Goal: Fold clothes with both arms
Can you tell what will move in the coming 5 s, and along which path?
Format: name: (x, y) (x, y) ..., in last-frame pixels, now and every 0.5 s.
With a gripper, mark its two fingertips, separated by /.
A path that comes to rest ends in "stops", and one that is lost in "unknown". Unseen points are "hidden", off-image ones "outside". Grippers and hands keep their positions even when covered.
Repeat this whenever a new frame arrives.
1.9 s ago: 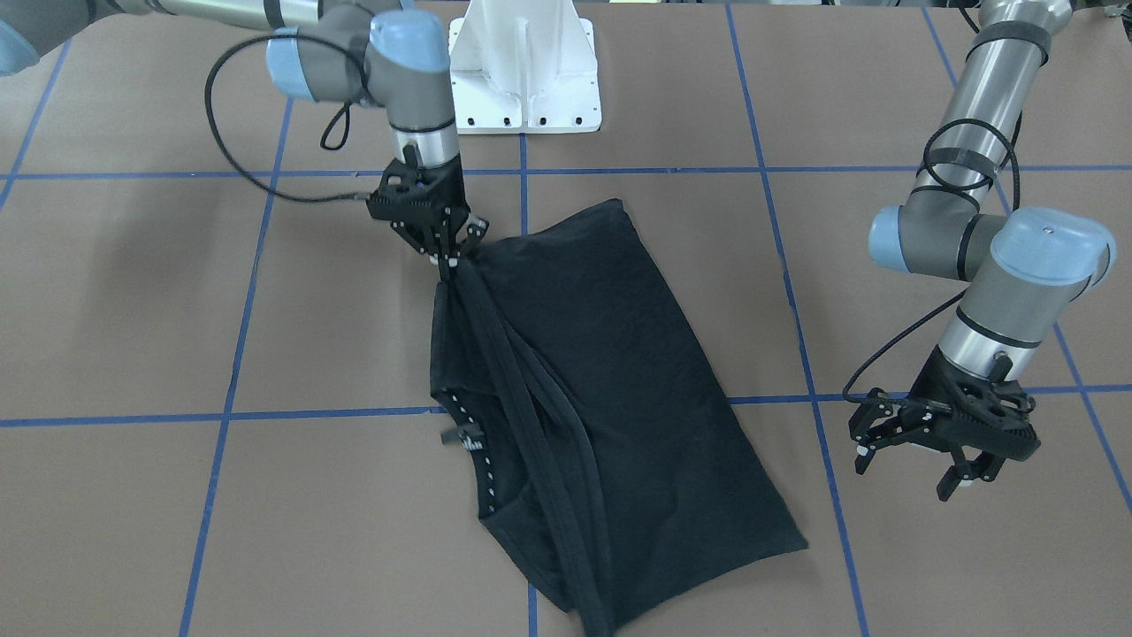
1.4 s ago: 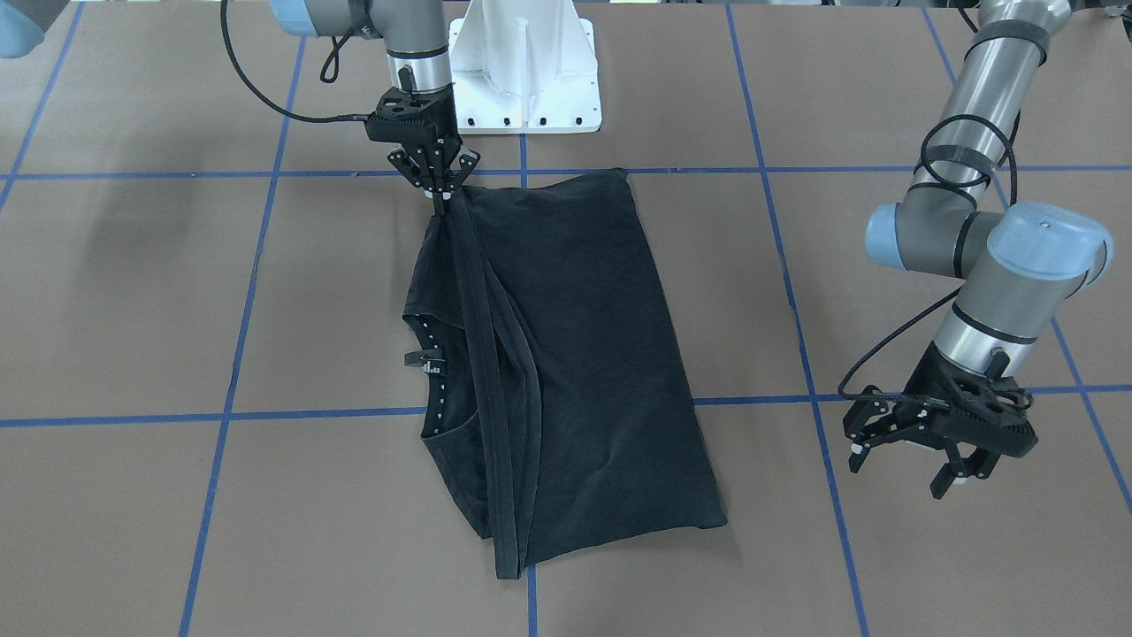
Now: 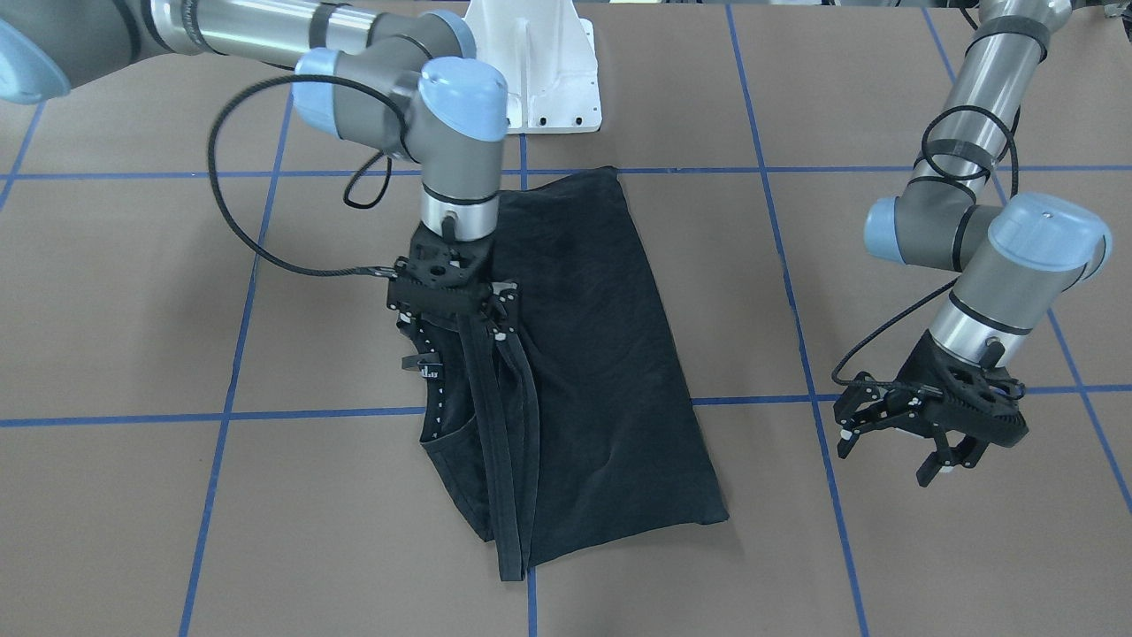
black t-shirt: (559, 370) (559, 370) (559, 370) (549, 372) (537, 376) (525, 379) stops
robot's right gripper: (485, 347)/(416, 335) (536, 396)/(476, 384) (549, 373)/(514, 367) (528, 372)/(526, 372) (483, 386)/(483, 386) (402, 371)/(400, 371) (441, 357)/(388, 355) (471, 284)/(409, 271) (473, 249)/(416, 235) (459, 246)/(402, 232) (427, 247)/(369, 233)

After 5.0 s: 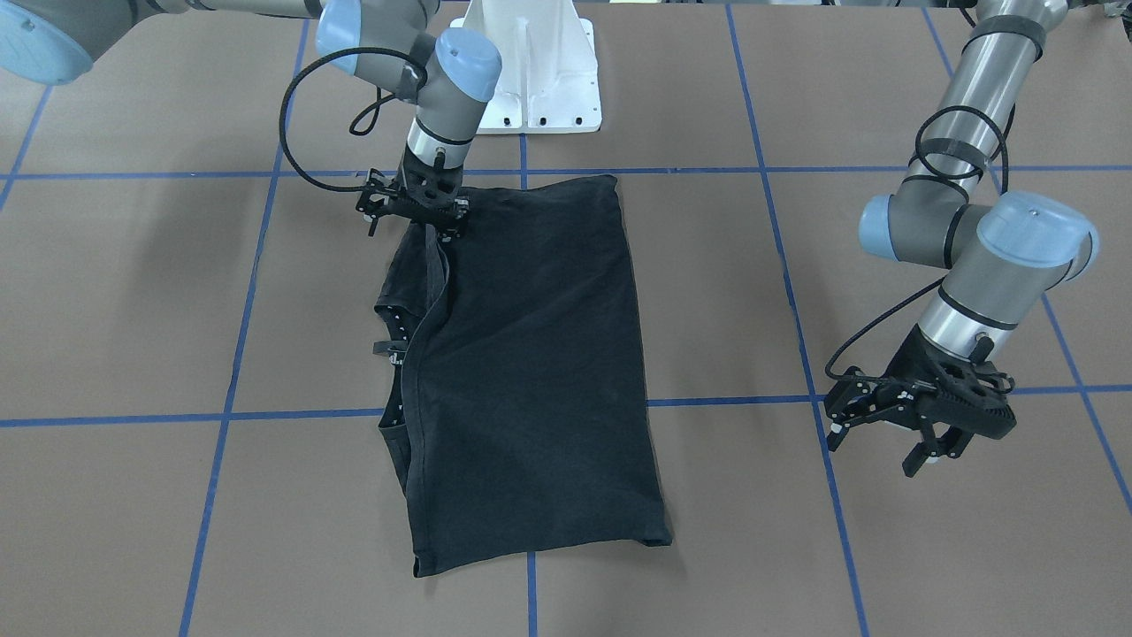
robot's left gripper: (902, 471)/(832, 447) (901, 471)/(831, 447) (859, 443)/(792, 420) (750, 304)/(689, 282) (662, 205)/(607, 191) (647, 185)/(599, 177) (625, 183)/(594, 178) (616, 182)/(592, 178) (617, 186)/(592, 182) (609, 189)/(592, 185) (602, 177)/(601, 177)
robot's right gripper: (430, 248)/(372, 234) (394, 244)/(335, 230) (416, 233)/(352, 224) (411, 234)/(347, 234) (383, 232)/(319, 234) (377, 234)/(311, 237) stops

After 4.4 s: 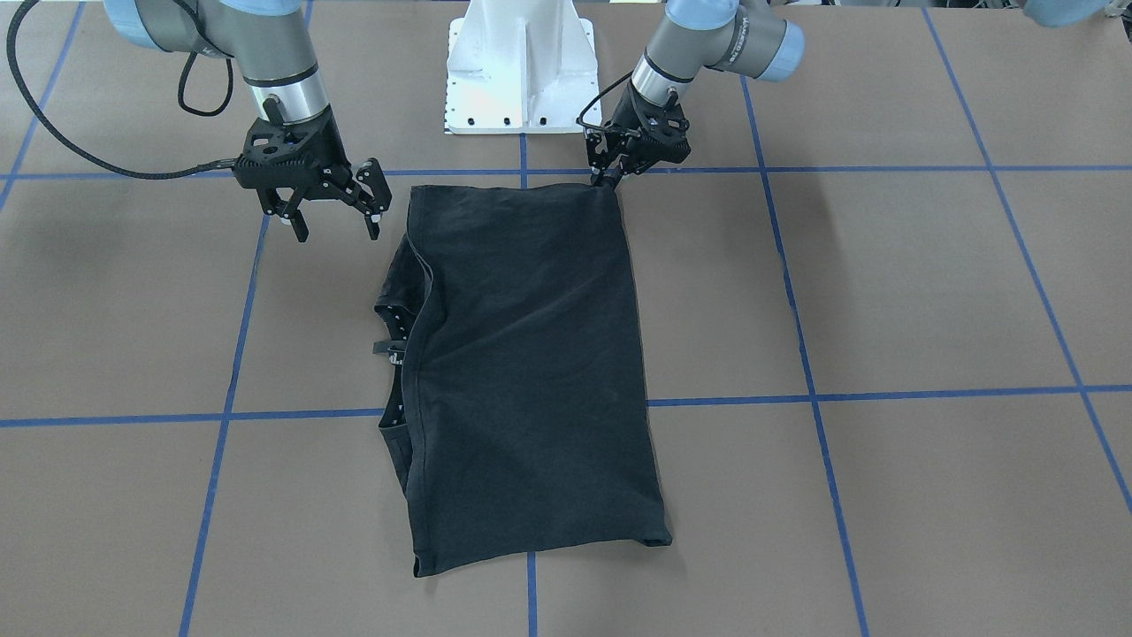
black t-shirt: (524, 379) (524, 378) (524, 377) (524, 377) (524, 377) (524, 377) (525, 377) (526, 359) (528, 311) (529, 276) (530, 296)
robot's left gripper: (611, 189)/(591, 185) (601, 179)/(600, 179) (604, 173)/(602, 173) (603, 172)/(601, 171) (601, 170)/(600, 170) (601, 170)/(600, 169) (601, 169)/(599, 169) (600, 169)/(598, 168) (596, 139)/(594, 138) (602, 53)/(600, 52) (600, 93)/(598, 92)
robot's right gripper: (374, 238)/(309, 240) (372, 240)/(307, 242) (400, 235)/(343, 231) (440, 240)/(398, 232) (433, 251)/(398, 243) (429, 254)/(397, 245) (426, 252)/(406, 247) (421, 246)/(419, 245) (424, 229)/(422, 228) (409, 154)/(407, 154) (433, 192)/(431, 192)

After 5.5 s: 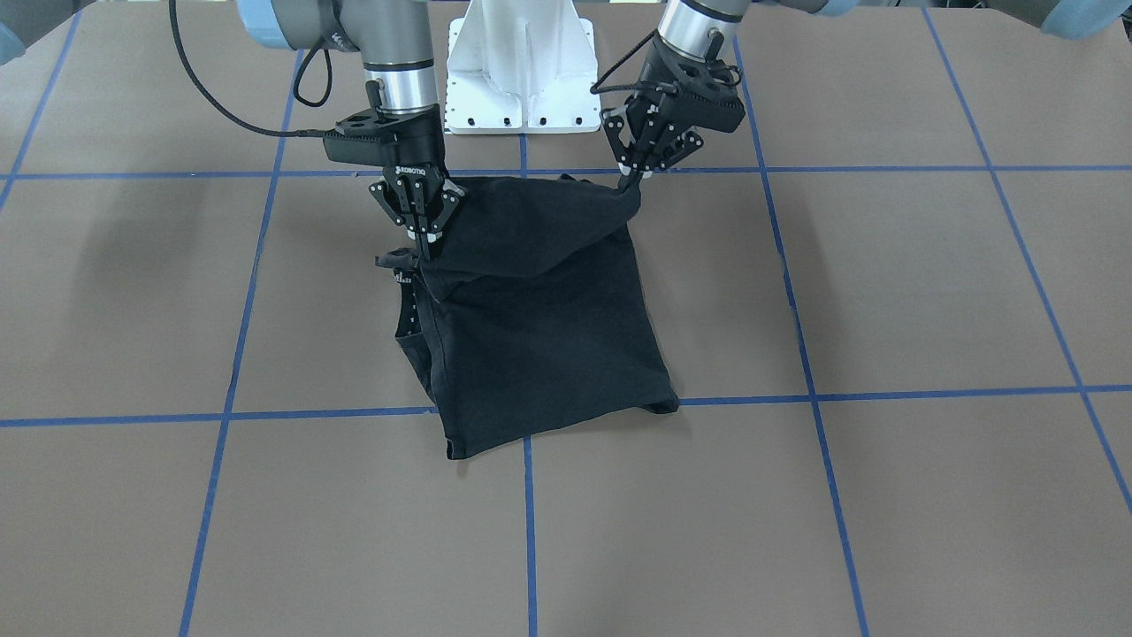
black t-shirt: (531, 317) (534, 335) (536, 352) (537, 362) (536, 364) (534, 366) (534, 366) (535, 370) (535, 375) stops
robot's left gripper: (625, 191)/(623, 191) (655, 259)/(652, 259) (663, 332)/(661, 332) (677, 381)/(674, 381) (702, 385)/(667, 383) (785, 382)/(712, 364) (793, 381)/(720, 362) (793, 379)/(719, 360) (793, 367)/(719, 347) (794, 354)/(720, 332) (798, 349)/(724, 327)
robot's right gripper: (430, 258)/(428, 257) (427, 307)/(425, 306) (438, 360)/(436, 359) (440, 408)/(436, 406) (456, 433)/(411, 419) (511, 362)/(441, 347) (559, 305)/(498, 292) (558, 334)/(518, 324) (527, 418)/(509, 414) (514, 486)/(514, 486) (520, 482)/(491, 476)

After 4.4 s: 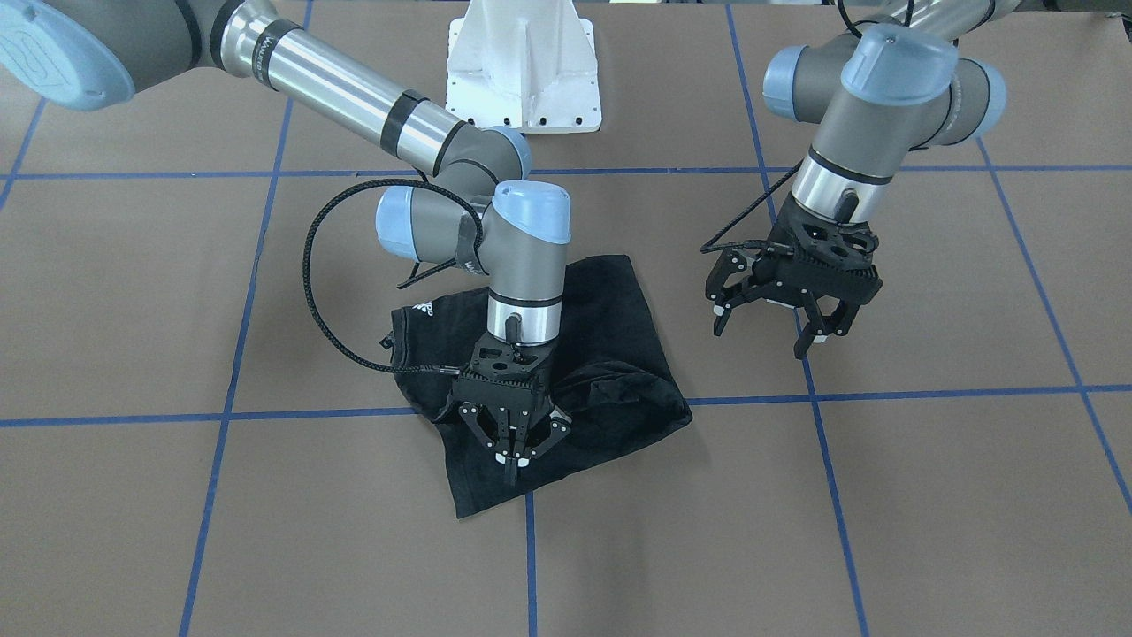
robot's left gripper: (794, 354)/(720, 333) (795, 351)/(721, 330) (841, 316)/(763, 296) (1008, 284)/(917, 261) outside/(1104, 250) outside outside outside stops
robot's right gripper: (512, 481)/(512, 481) (521, 489)/(504, 485) (453, 422)/(381, 409) (261, 322)/(175, 317) (1, 265)/outside outside outside outside outside outside outside

